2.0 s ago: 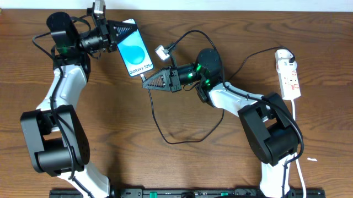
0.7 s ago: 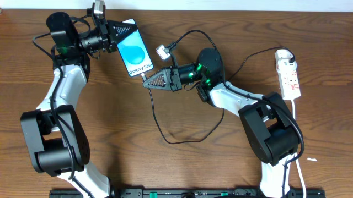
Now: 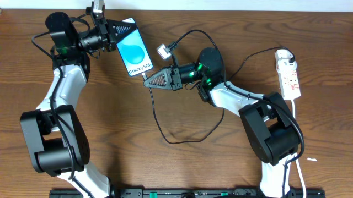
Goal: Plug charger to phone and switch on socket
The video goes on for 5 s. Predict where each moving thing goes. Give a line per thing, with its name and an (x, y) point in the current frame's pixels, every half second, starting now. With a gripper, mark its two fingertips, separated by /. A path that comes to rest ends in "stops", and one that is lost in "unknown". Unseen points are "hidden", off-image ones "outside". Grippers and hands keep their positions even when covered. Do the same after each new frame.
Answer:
blue-screen Galaxy smartphone: (133, 47) (133, 47) (135, 47) (135, 47) (135, 47) (135, 46) (135, 46) (134, 47) (130, 48) (126, 49) (124, 49)
robot's left gripper: (135, 26)/(135, 26) (136, 27)/(136, 26) (137, 27)/(137, 26) (137, 27)/(137, 26) (137, 27)/(137, 26) (137, 26)/(137, 26) (137, 26)/(137, 26) (137, 27)/(137, 26) (139, 29)/(139, 29) (134, 29)/(134, 28) (125, 28)/(125, 28)
robot's right gripper: (146, 84)/(146, 84) (146, 85)/(146, 85) (146, 85)/(146, 85) (146, 85)/(146, 85) (147, 84)/(147, 84) (146, 83)/(146, 83) (146, 82)/(146, 82) (146, 83)/(146, 83) (146, 80)/(146, 80) (152, 76)/(152, 76) (164, 69)/(169, 78)

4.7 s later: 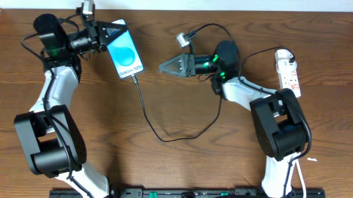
blue-screen Galaxy smartphone: (125, 49) (124, 49) (127, 54) (132, 63) (137, 72) (139, 95) (138, 105) (136, 109) stops
black charging cable: (208, 127) (208, 127) (211, 127) (216, 127) (221, 128) (230, 132) (232, 133) stops
robot's left gripper: (126, 28)/(126, 28) (125, 28)/(125, 28) (125, 28)/(125, 28) (129, 30)/(129, 30) (137, 52)/(137, 51) (139, 84)/(139, 83) (134, 93)/(135, 92) (133, 97)/(133, 96) (132, 98)/(133, 97) (130, 97)/(131, 96) (128, 97)/(130, 95)
robot's right gripper: (161, 68)/(162, 69) (167, 78)/(175, 88) (175, 84)/(191, 90) (204, 72)/(229, 77) (221, 69)/(249, 76) (222, 71)/(251, 78) stops

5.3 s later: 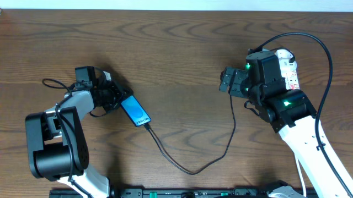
blue-screen Galaxy smartphone: (133, 108) (133, 107) (133, 108) (133, 108) (133, 110) (133, 111) (133, 112) (134, 113) stops
robot's left gripper: (127, 97)/(130, 93) (126, 98)/(131, 92) (125, 98)/(132, 89) (124, 99)/(133, 89) (123, 101)/(134, 89) (123, 104)/(135, 89) (122, 108)/(135, 93) (122, 109)/(135, 94) (122, 111)/(135, 95) stops

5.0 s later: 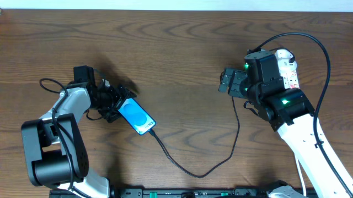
robot's left gripper: (122, 113)/(135, 96) (122, 109)/(134, 92) (120, 106)/(132, 90) (107, 96)/(125, 84) (94, 77)/(118, 75) stops
robot's right gripper: (222, 75)/(251, 82) (222, 75)/(251, 82) (222, 76)/(251, 82) (222, 75)/(251, 82) (222, 75)/(251, 82) (223, 77)/(251, 84) (223, 77)/(251, 84) (223, 80)/(252, 85) (238, 80)/(270, 82) (284, 83)/(315, 91) (282, 78)/(307, 85)

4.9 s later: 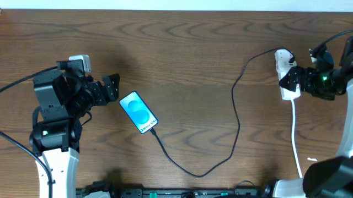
robot's right gripper: (282, 81)/(308, 88) (287, 77)/(311, 85) (294, 72)/(317, 80) (305, 54)/(331, 59) (294, 61)/(315, 68) (289, 64)/(309, 68) (288, 58)/(307, 61) (285, 57)/(304, 62) (284, 58)/(304, 63) (283, 59)/(302, 64) (280, 62)/(298, 68)

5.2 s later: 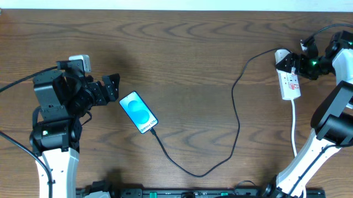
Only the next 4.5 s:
robot's right gripper: (280, 62)/(298, 68) (280, 62)/(298, 68) (280, 61)/(297, 68) (280, 61)/(297, 68) (280, 61)/(296, 68) (279, 62)/(296, 68) (278, 62)/(295, 69) (278, 63)/(295, 70) (283, 71)/(303, 81) (299, 62)/(324, 71)

